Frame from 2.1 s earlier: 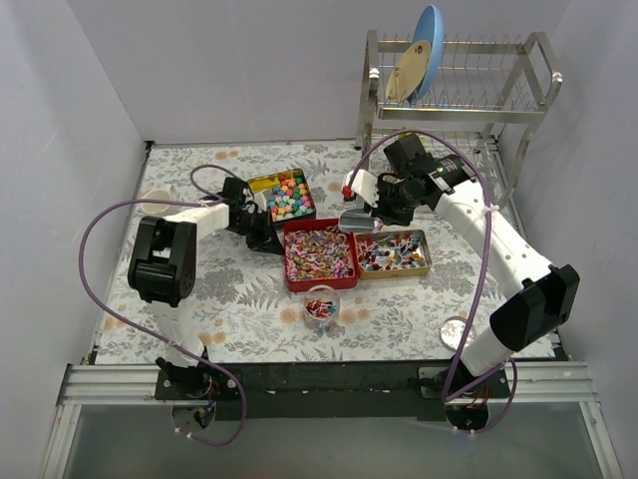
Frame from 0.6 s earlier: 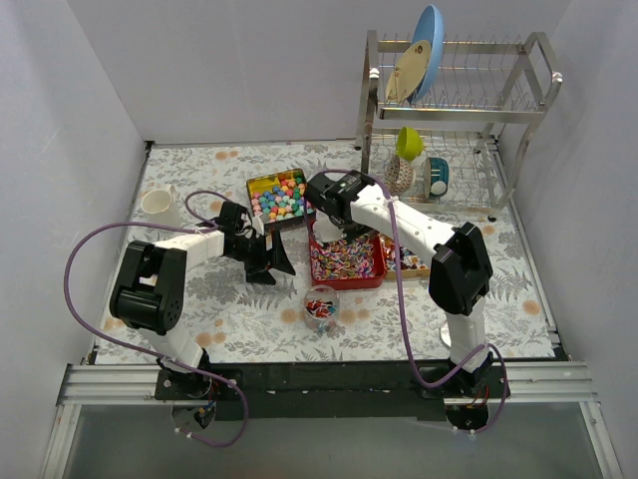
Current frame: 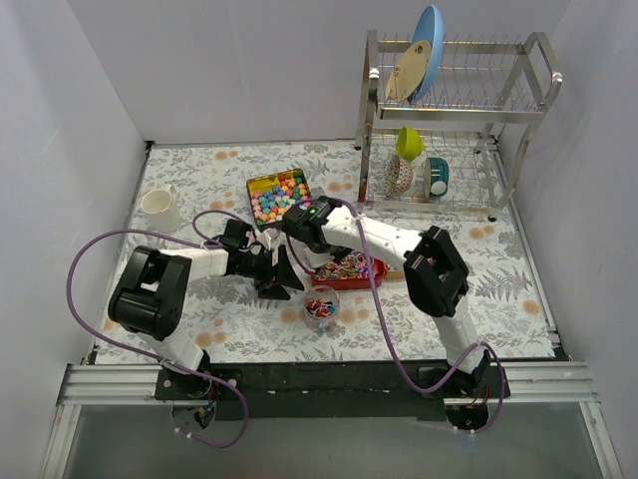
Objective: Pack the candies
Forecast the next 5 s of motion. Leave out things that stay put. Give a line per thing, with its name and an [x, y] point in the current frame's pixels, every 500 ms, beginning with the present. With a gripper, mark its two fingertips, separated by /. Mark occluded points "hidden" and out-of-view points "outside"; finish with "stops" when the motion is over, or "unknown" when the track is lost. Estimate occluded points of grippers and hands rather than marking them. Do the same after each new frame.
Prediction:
red candy tray: [345, 253] [338, 253] [338, 253] [340, 251] [340, 251] [340, 250] [338, 249] [330, 245] [327, 245] [320, 243] [319, 242]
metal scoop: [337, 251] [329, 255] [329, 257] [332, 256] [342, 245] [352, 245] [349, 249] [329, 247] [323, 247] [317, 246] [314, 243]
robot's left gripper: [290, 297]/[304, 288] [294, 295]/[306, 286] [296, 292]/[307, 283] [296, 290]/[307, 282] [300, 291]/[306, 284] [303, 287]/[308, 281] [304, 284]/[309, 278] [304, 284]/[309, 278] [301, 289]/[307, 283] [290, 292]/[299, 285] [278, 280]/[288, 273]
robot's right gripper: [370, 230]/[369, 229] [360, 232]/[359, 230] [361, 223]/[360, 221] [369, 232]/[367, 231] [370, 238]/[369, 236] [374, 237]/[374, 235] [374, 251]/[375, 249] [351, 246]/[352, 244] [343, 252]/[344, 250] [336, 253]/[337, 251] [339, 255]/[339, 253]

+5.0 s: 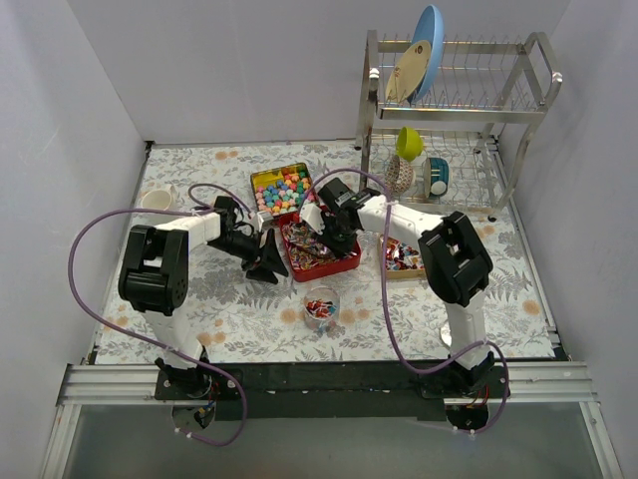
metal scoop: [314, 243] [319, 232] [333, 243] [345, 269] [340, 287] [332, 295] [324, 302] [323, 286] [320, 248] [311, 236] [328, 230]
robot's left gripper: [278, 281]/[288, 275] [273, 269]/[282, 262] [270, 263]/[280, 257] [259, 263]/[272, 258] [250, 257]/[264, 251] [250, 252]/[264, 246] [250, 250]/[265, 244] [252, 249]/[265, 244] [282, 242]/[283, 242] [287, 243]/[288, 243] [272, 275]/[273, 275]
robot's right gripper: [338, 255]/[339, 253] [343, 243]/[344, 242] [359, 251]/[360, 249] [380, 263]/[379, 260] [376, 264]/[375, 262] [374, 257]/[372, 255] [369, 257]/[367, 255] [367, 252]/[365, 250] [347, 233]/[347, 231] [326, 232]/[326, 230] [355, 218]/[354, 216]

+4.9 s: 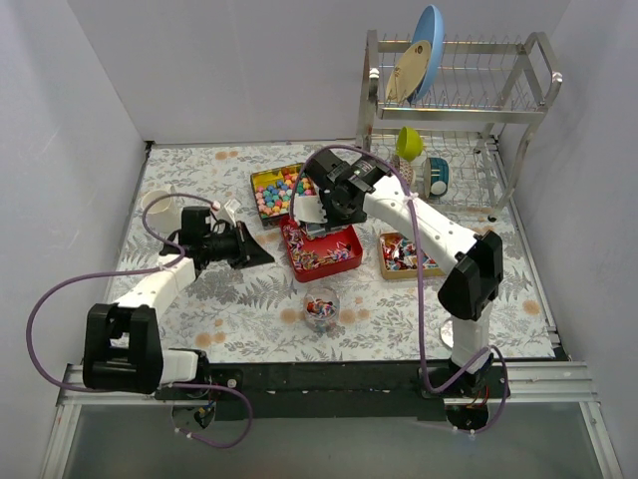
metal scoop: [327, 229] [332, 234] [328, 242] [321, 252] [319, 258] [325, 259] [320, 259] [318, 257] [316, 256] [316, 258] [314, 261]
robot's left gripper: [273, 259]/[274, 259] [279, 286]/[280, 285] [293, 283]/[294, 282] [298, 280]/[298, 280] [297, 281]/[298, 281] [295, 284]/[296, 283] stops
robot's right gripper: [354, 217]/[354, 215] [356, 218]/[355, 216] [359, 224]/[358, 222] [351, 231]/[349, 229] [341, 239]/[340, 237] [345, 252]/[344, 250] [335, 261]/[335, 259] [333, 263]/[333, 261] [328, 261]/[328, 260] stops

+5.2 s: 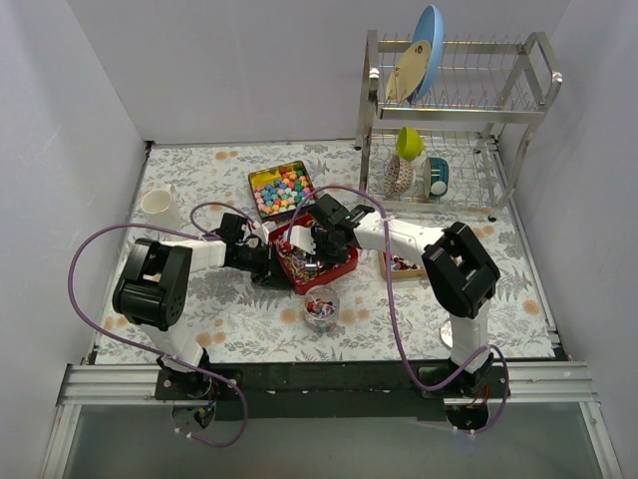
red candy tray: [314, 253] [312, 255] [314, 257] [314, 258] [314, 258] [314, 258] [314, 258] [314, 259] [304, 261] [259, 269] [243, 272]
metal scoop: [313, 263] [313, 264] [315, 260] [327, 238] [349, 255] [350, 281] [338, 292] [330, 292] [345, 260] [362, 230] [373, 217]
robot's left gripper: [293, 286]/[293, 286] [288, 285]/[289, 285] [284, 280]/[286, 279] [271, 275]/[277, 272] [261, 265]/[271, 262] [258, 256]/[269, 250] [267, 256]/[279, 247] [274, 253]/[286, 247] [262, 268]/[273, 264] [207, 275]/[220, 275] [175, 219]/[191, 222]
robot's right gripper: [330, 262]/[330, 261] [328, 268]/[328, 267] [334, 266]/[334, 266] [344, 244]/[344, 243] [376, 254]/[375, 253] [382, 274]/[382, 273] [368, 263]/[367, 262] [365, 256]/[364, 255] [386, 237]/[386, 236] [391, 220]/[391, 219] [396, 216]/[396, 215]

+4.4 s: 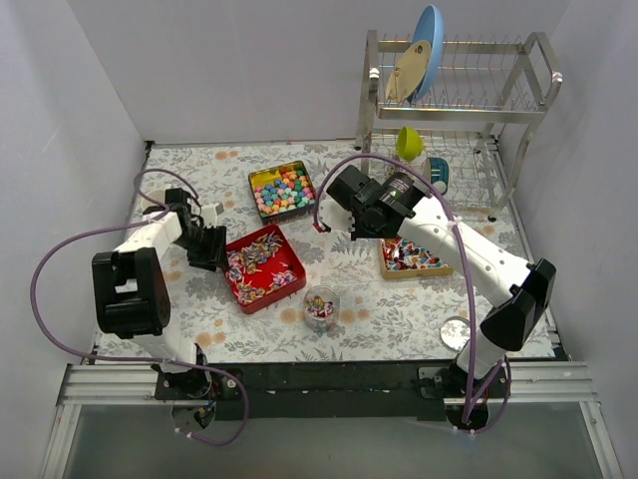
red candy tray: [261, 268] [246, 272] [230, 275] [215, 278] stops
tin of colorful star candies: [283, 191] [283, 192] [284, 193] [284, 195] [292, 225] [297, 249] stops
metal scoop: [361, 232] [372, 219] [383, 206] [394, 193] [389, 193] [379, 201] [352, 224] [326, 228] [322, 226] stops
robot's left gripper: [216, 270]/[229, 269] [169, 250]/[184, 251] [260, 194]/[272, 202] [285, 208]/[294, 215] [291, 244]/[294, 248] [303, 277]/[305, 284] [299, 224]/[310, 230] [312, 228]/[315, 227] [305, 230]/[306, 230] [300, 232]/[300, 232] [298, 231]/[299, 230]
robot's right gripper: [392, 222]/[392, 221] [394, 219]/[394, 218] [415, 205]/[416, 204] [420, 200]/[421, 199] [416, 198]/[416, 197] [410, 206]/[411, 205] [382, 224]/[382, 223] [354, 223]/[354, 222] [356, 238]/[356, 224] [360, 229]/[361, 212] [348, 228]/[348, 215]

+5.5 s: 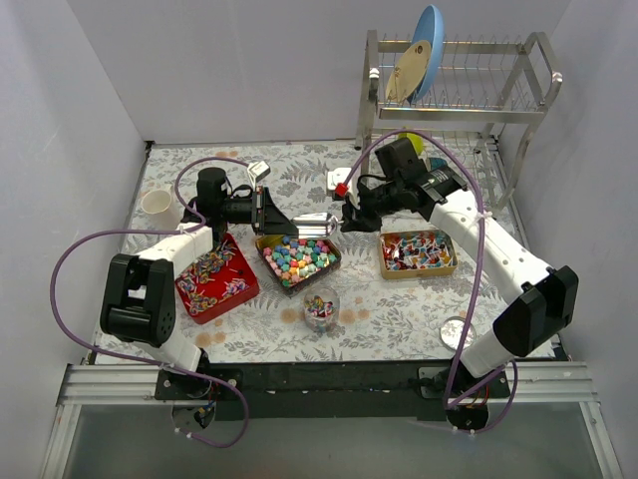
red candy tray: [214, 278] [214, 278] [214, 278] [214, 278] [215, 278] [215, 277] [222, 272] [229, 266] stops
metal scoop: [319, 226] [319, 215] [322, 233] [319, 240] [316, 244] [321, 241] [332, 251] [321, 254] [307, 251] [305, 250] [309, 246]
robot's left gripper: [299, 230]/[299, 230] [280, 230]/[287, 225] [258, 253]/[259, 252] [237, 266]/[238, 265] [242, 282]/[243, 281] [254, 287]/[255, 286] [265, 283]/[266, 282] [272, 279]/[273, 278] [273, 279]/[274, 278] [270, 283]/[272, 282] [264, 271]/[269, 268]
robot's right gripper: [341, 228]/[340, 224] [345, 214]/[344, 211] [341, 220]/[340, 218] [338, 224]/[337, 221] [334, 229]/[333, 227] [343, 235]/[343, 232] [360, 245]/[360, 243] [340, 249]/[340, 246] [329, 252]/[329, 249] [322, 258]/[322, 255] [327, 254]/[327, 252]

